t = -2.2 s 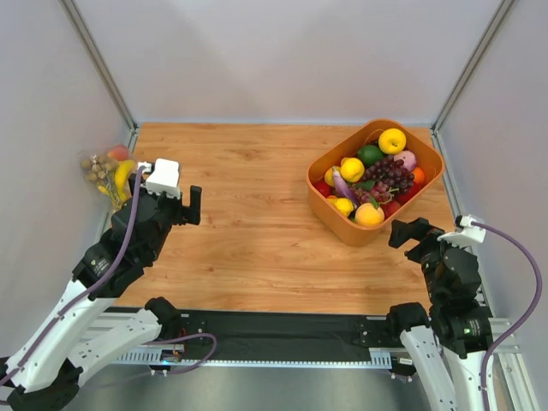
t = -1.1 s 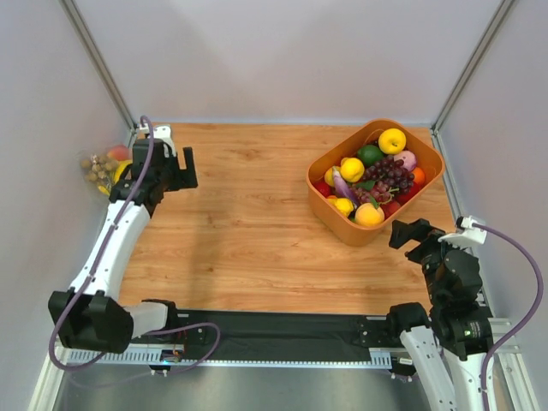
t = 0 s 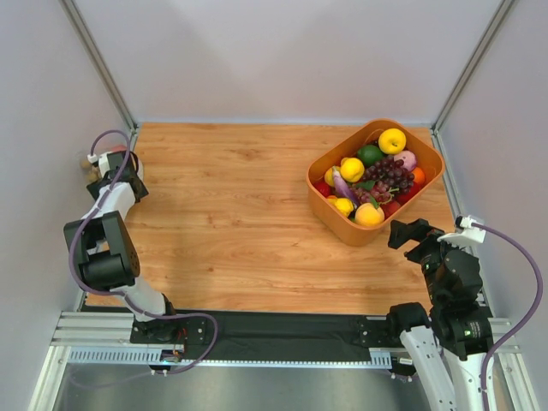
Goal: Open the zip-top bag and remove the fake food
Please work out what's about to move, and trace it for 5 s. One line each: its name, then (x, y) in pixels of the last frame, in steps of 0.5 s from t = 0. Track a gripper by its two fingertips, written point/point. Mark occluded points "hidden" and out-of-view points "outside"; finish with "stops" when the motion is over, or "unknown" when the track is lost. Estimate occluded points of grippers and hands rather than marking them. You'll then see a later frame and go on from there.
clear zip-top bag: (111, 177) (114, 177) (117, 177) (171, 170) (229, 193) (247, 239) (245, 240) (244, 240) (244, 240) (243, 238) (243, 234)
yellow banana bunch: (121, 181) (124, 180) (126, 179) (179, 176) (231, 198) (244, 239) (243, 237) stops
red-orange fake fruit: (118, 154) hidden hidden (165, 151) (247, 174) (268, 222) (264, 217) stops
brown longan cluster: (98, 170) (100, 170) (102, 171) (156, 164) (214, 176) (233, 216) (229, 222) (228, 222) (228, 222) (228, 222) hidden
robot's left gripper: (107, 211)/(131, 197) (105, 196)/(123, 186) (123, 192)/(124, 191) (181, 164)/(181, 164) (224, 211)/(224, 211) (220, 239)/(227, 240) (204, 228)/(223, 232) (218, 216)/(238, 225) (216, 216)/(235, 226) (218, 217)/(237, 228) (228, 222)/(243, 238)
robot's right gripper: (393, 221)/(423, 231) (393, 221)/(422, 231) (392, 220)/(422, 230) (390, 220)/(419, 229) (387, 220)/(417, 229) (377, 222)/(405, 226) (352, 228)/(377, 225) (281, 256)/(305, 247) (266, 258)/(284, 259) (258, 267)/(270, 268) (258, 246)/(259, 246)

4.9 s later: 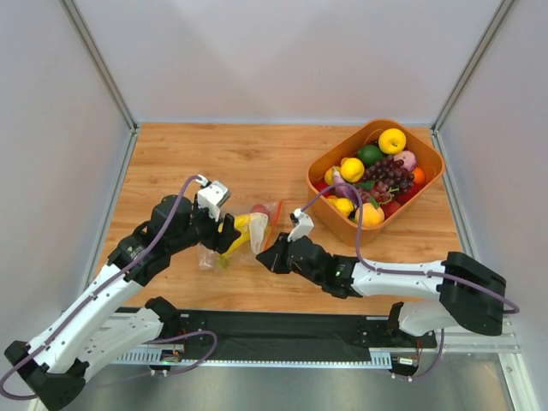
clear zip-top bag: (240, 235) (255, 231) (261, 233) (264, 249) (280, 265) (284, 295) (285, 310) stops
yellow banana bunch: (239, 235) (254, 233) (260, 239) (267, 257) (273, 270) (275, 298) (273, 311) stops
red-orange fake fruit: (259, 214) (279, 214) (285, 214) hidden (310, 270) (314, 308) (313, 328) (313, 332) stops
robot's left gripper: (224, 220)/(240, 233) (238, 225)/(250, 246) (260, 222)/(271, 245) (274, 234)/(274, 234) (278, 259)/(278, 259) (279, 284)/(279, 284) (279, 295)/(279, 295) stops
robot's right gripper: (259, 255)/(259, 255) (266, 226)/(267, 226) (270, 223)/(270, 223) (269, 225)/(269, 225) (316, 227)/(335, 220) (297, 257)/(307, 240) (297, 270)/(301, 256) (276, 295)/(279, 279) (276, 281)/(280, 266) (275, 281)/(279, 268) (273, 283)/(275, 274)

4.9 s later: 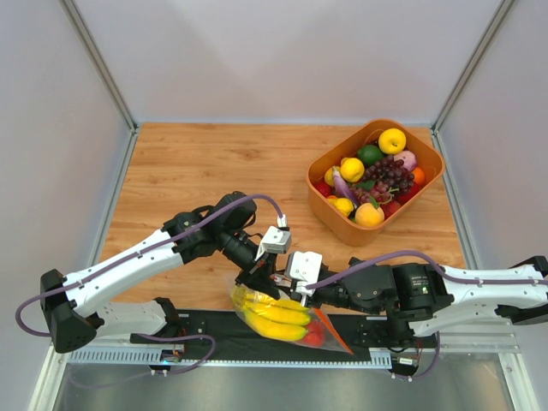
clear zip-top bag: (286, 314) (285, 313) (285, 312) (286, 309) (285, 305) (284, 302) (282, 298) (281, 289) (278, 263) (273, 251) (276, 254)
yellow banana bunch: (273, 313) (272, 313) (273, 313) (276, 311) (276, 309) (274, 306) (271, 304) (269, 296) (268, 268) (265, 254) (268, 256)
red-orange fake fruit: (313, 333) (312, 332) (313, 331) (315, 326) (314, 324) (309, 322) (306, 319) (303, 313) (300, 285) (296, 270) (297, 276)
brown longan cluster: hidden hidden hidden hidden hidden hidden hidden (274, 312) (279, 284) (276, 267) hidden
robot's left gripper: (279, 298)/(279, 298) (279, 298)/(279, 298) (282, 290)/(275, 304) (288, 280)/(281, 299) (287, 283)/(287, 283) (285, 277)/(285, 277) (283, 271)/(283, 271) (279, 255)/(279, 255) (260, 223)/(260, 223) (244, 213)/(244, 213) (256, 221)/(256, 221)
robot's right gripper: (273, 284)/(275, 273) (274, 280)/(275, 276) (279, 271)/(280, 270) (282, 270)/(282, 269) (281, 272)/(282, 270) (292, 270)/(293, 268) (297, 273)/(298, 271) (304, 276)/(305, 274) (314, 277)/(315, 276) (318, 278)/(319, 277) (314, 281)/(326, 266)

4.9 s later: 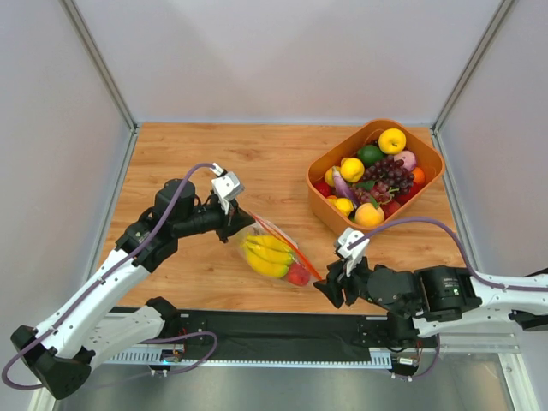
clear zip-top bag: (276, 253) (280, 265) (282, 268) (282, 270) (283, 270) (284, 270) (285, 270) (285, 270) (285, 264) (280, 260) (276, 257)
yellow banana bunch: (268, 255) (272, 264) (273, 266) (273, 268) (273, 268) (274, 268) (275, 268) (275, 268) (273, 263) (270, 258) (268, 254)
red-orange fake fruit: (297, 274) (295, 290) (295, 295) (295, 297) (299, 294) (300, 294) (301, 293) (303, 293) (299, 288) (291, 284) (286, 282)
robot's left gripper: (255, 220)/(255, 220) (266, 236)/(266, 236) (267, 237)/(267, 237) (267, 239)/(267, 239) (268, 240)/(268, 240) (268, 241)/(268, 241) (268, 241)/(268, 241) (269, 242)/(269, 242) (251, 219)/(259, 233) (262, 220)/(271, 235) (262, 217)/(273, 232)
robot's right gripper: (314, 283)/(326, 268) (300, 255)/(314, 242) (278, 258)/(291, 245) (275, 261)/(287, 248) (280, 256)/(293, 244) (282, 254)/(295, 243) (282, 256)/(294, 244) (285, 254)/(290, 249) (286, 238)/(286, 238) (275, 227)/(275, 227) (270, 231)/(270, 231)

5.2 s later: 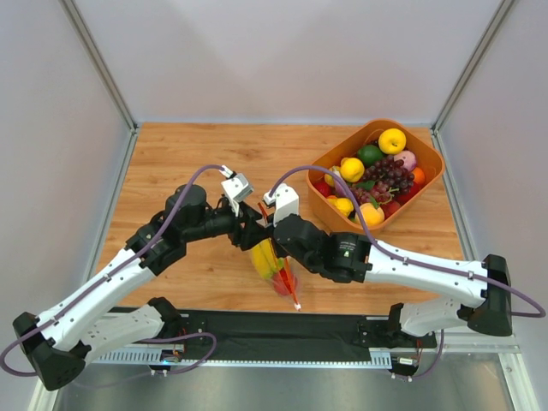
clear zip-top bag: (275, 257) (278, 254) (285, 248) (283, 252) (279, 258) (278, 263) (279, 262) (284, 255) (280, 252) (275, 254) (273, 256)
yellow banana bunch: (267, 254) (271, 252) (280, 248) (280, 248) (278, 250) (278, 253) (277, 253) (275, 253) (269, 252) (264, 257) (264, 261)
red-orange fake fruit: (285, 283) (289, 280) (298, 274) (292, 279) (282, 286) (277, 289) (281, 289) (295, 283) (288, 283) (290, 280) (296, 274)
robot's left gripper: (262, 216)/(273, 231) (271, 230)/(271, 230) (268, 231)/(268, 231) (271, 237)/(271, 237) (272, 239)/(272, 239) (272, 239)/(272, 239) (272, 238)/(272, 238) (272, 241)/(272, 241) (273, 243)/(273, 243) (276, 253)/(276, 253) (279, 262)/(279, 262)
robot's right gripper: (270, 232)/(270, 232) (275, 229)/(275, 229) (306, 221)/(306, 221) (316, 225)/(320, 224) (284, 242)/(303, 230) (262, 266)/(278, 250) (269, 262)/(285, 253) (285, 261)/(302, 254) (275, 267)/(298, 261) (276, 261)/(294, 259) (275, 249)/(281, 249)

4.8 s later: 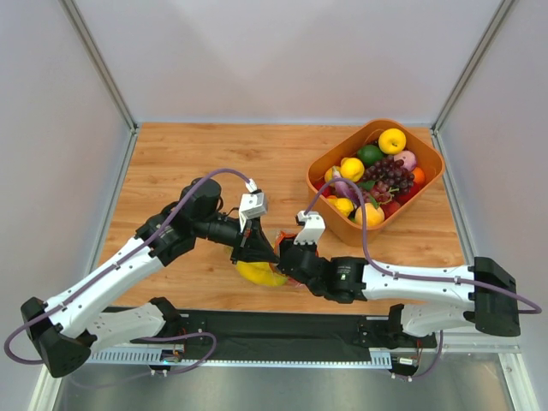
clear zip-top bag: (271, 258) (278, 253) (285, 251) (295, 251) (306, 251) (308, 251) (306, 250) (294, 245) (289, 241) (287, 231) (286, 227)
yellow banana bunch: (259, 264) (272, 257) (284, 253) (296, 251) (304, 251) (305, 252) (309, 249) (330, 247) (350, 247) (358, 230) (356, 200)
red-orange fake fruit: (294, 276) (301, 272) (311, 270) (320, 271) (321, 271) (320, 271) (318, 270) (310, 267) (301, 264) (301, 254) (301, 250)
brown longan cluster: hidden (269, 271) (275, 271) (285, 271) (291, 271) (290, 271) (289, 268) (281, 262) (273, 258) (271, 256) (270, 255)
robot's left gripper: (279, 260)/(279, 260) (277, 248)/(278, 257) (254, 216)/(269, 243) (251, 215)/(266, 234) (259, 223)/(268, 245) (256, 224)/(266, 244) (263, 241)/(263, 241) (253, 230)/(253, 230) (246, 226)/(246, 226) stops
robot's right gripper: (272, 252)/(288, 251) (280, 246)/(288, 246) (307, 237)/(314, 238) (316, 239)/(323, 239) (325, 237)/(331, 237) (324, 237)/(330, 238) (329, 236)/(336, 237) (353, 231)/(359, 232) (374, 237)/(382, 238) (396, 225)/(404, 226) (383, 178)/(392, 179)

